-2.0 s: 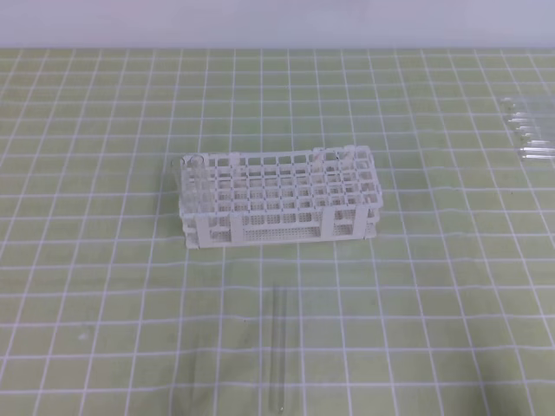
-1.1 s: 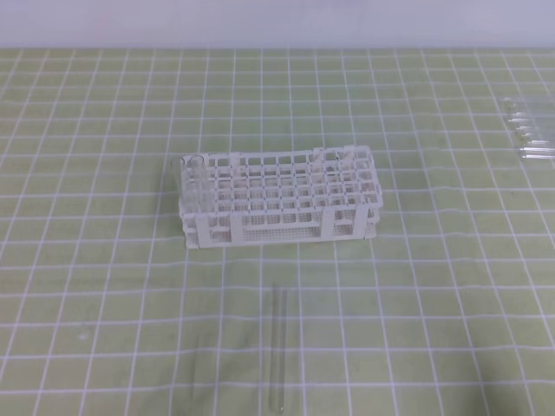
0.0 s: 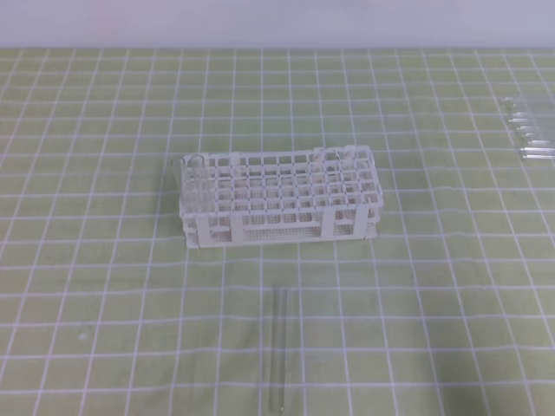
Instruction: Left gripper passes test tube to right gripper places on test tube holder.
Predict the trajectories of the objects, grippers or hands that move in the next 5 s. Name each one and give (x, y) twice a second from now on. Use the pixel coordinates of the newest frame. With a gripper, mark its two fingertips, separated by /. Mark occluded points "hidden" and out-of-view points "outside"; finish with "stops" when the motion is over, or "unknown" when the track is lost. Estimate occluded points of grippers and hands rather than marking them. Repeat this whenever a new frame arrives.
left gripper: outside outside (161, 269)/(163, 286) (310, 321)/(310, 343) (340, 353)/(355, 374) (291, 372)/(330, 388) (251, 385)/(310, 398) (251, 378)/(308, 392) (250, 370)/(305, 385) (251, 367)/(303, 382) (254, 380)/(301, 393)

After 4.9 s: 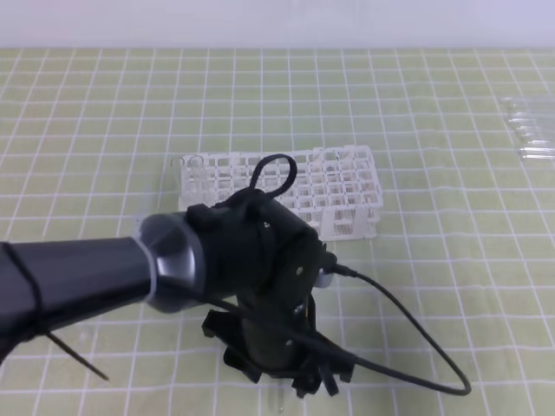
clear glass test tube: (277, 349) (277, 349) (277, 349) (277, 349) (277, 347) (301, 299) (302, 232) (215, 238) (159, 216) (139, 191) (136, 186)
left gripper: (254, 380)/(302, 393) (256, 383)/(299, 396) (264, 380)/(291, 389) (264, 380)/(291, 389) (259, 382)/(281, 392) (279, 330)/(294, 341) (281, 260)/(295, 272) (203, 283)/(222, 297) (158, 264)/(180, 279) (145, 236)/(169, 251) (142, 231)/(167, 246)
right gripper: outside outside outside outside outside outside outside (367, 196)/(369, 183) (338, 163)/(345, 150) (273, 135)/(287, 121) (210, 131)/(237, 112)

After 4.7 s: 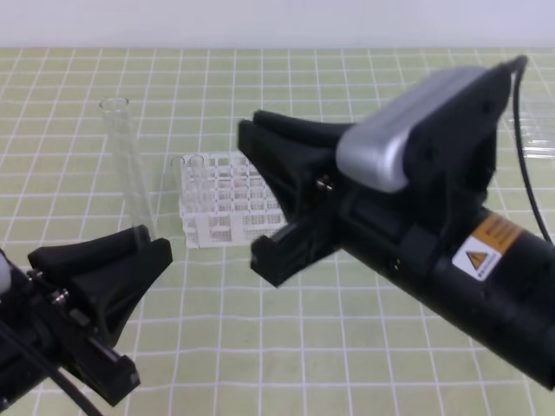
clear glass test tube: (135, 185) (137, 187) (138, 188) (140, 189) (141, 187) (143, 185) (144, 187) (147, 193) (171, 181) (202, 164) (216, 161)
left gripper: (142, 231)/(167, 245) (142, 231)/(167, 246) (142, 232)/(167, 247) (141, 232)/(167, 248) (142, 231)/(167, 247) (142, 231)/(167, 246) (140, 221)/(182, 254) (130, 215)/(187, 259) (83, 222)/(125, 255) (25, 254)/(45, 273) (38, 337)/(56, 356)
right gripper: (242, 131)/(258, 117) (188, 131)/(222, 109) (135, 131)/(186, 102) (92, 130)/(154, 96) (90, 125)/(137, 98) (89, 121)/(120, 101) (88, 121)/(117, 103) (91, 125)/(119, 109) (117, 110)/(144, 94) (150, 89)/(176, 74) (164, 89)/(189, 74)

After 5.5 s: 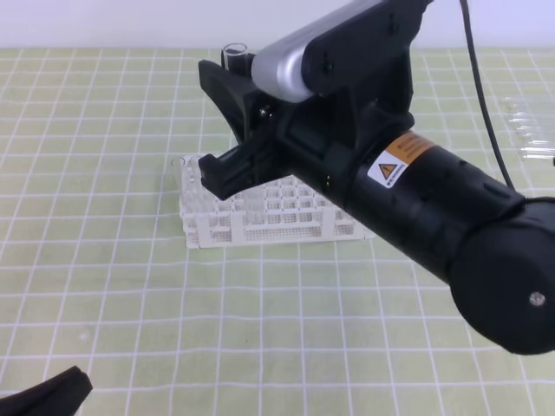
clear glass test tube: (245, 136) (310, 100) (286, 97) (262, 94) (231, 123) (215, 152) (217, 155) (220, 161) (220, 166) (222, 172) (224, 185)
left gripper: (75, 368)/(89, 384) (75, 368)/(89, 384) (71, 365)/(85, 381) stops
right gripper: (202, 68)/(225, 55) (276, 34)/(297, 24) (255, 33)/(274, 23) (233, 32)/(251, 23) (203, 70)/(219, 62) (185, 106)/(199, 96) (188, 108)/(202, 99) (192, 116)/(206, 107) (193, 122)/(206, 112) (189, 116)/(208, 103) (184, 108)/(211, 88)

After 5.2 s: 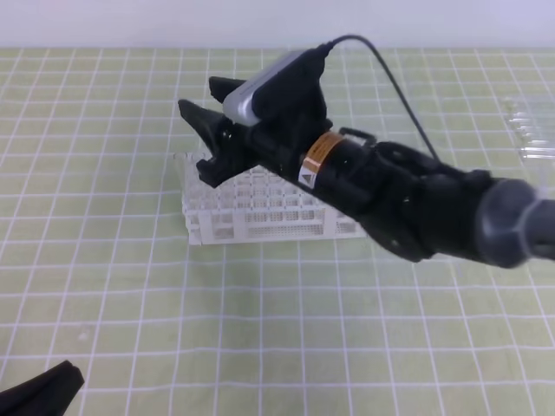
right gripper: (181, 105)/(212, 82) (335, 64)/(353, 43) outside outside outside outside outside outside outside outside outside

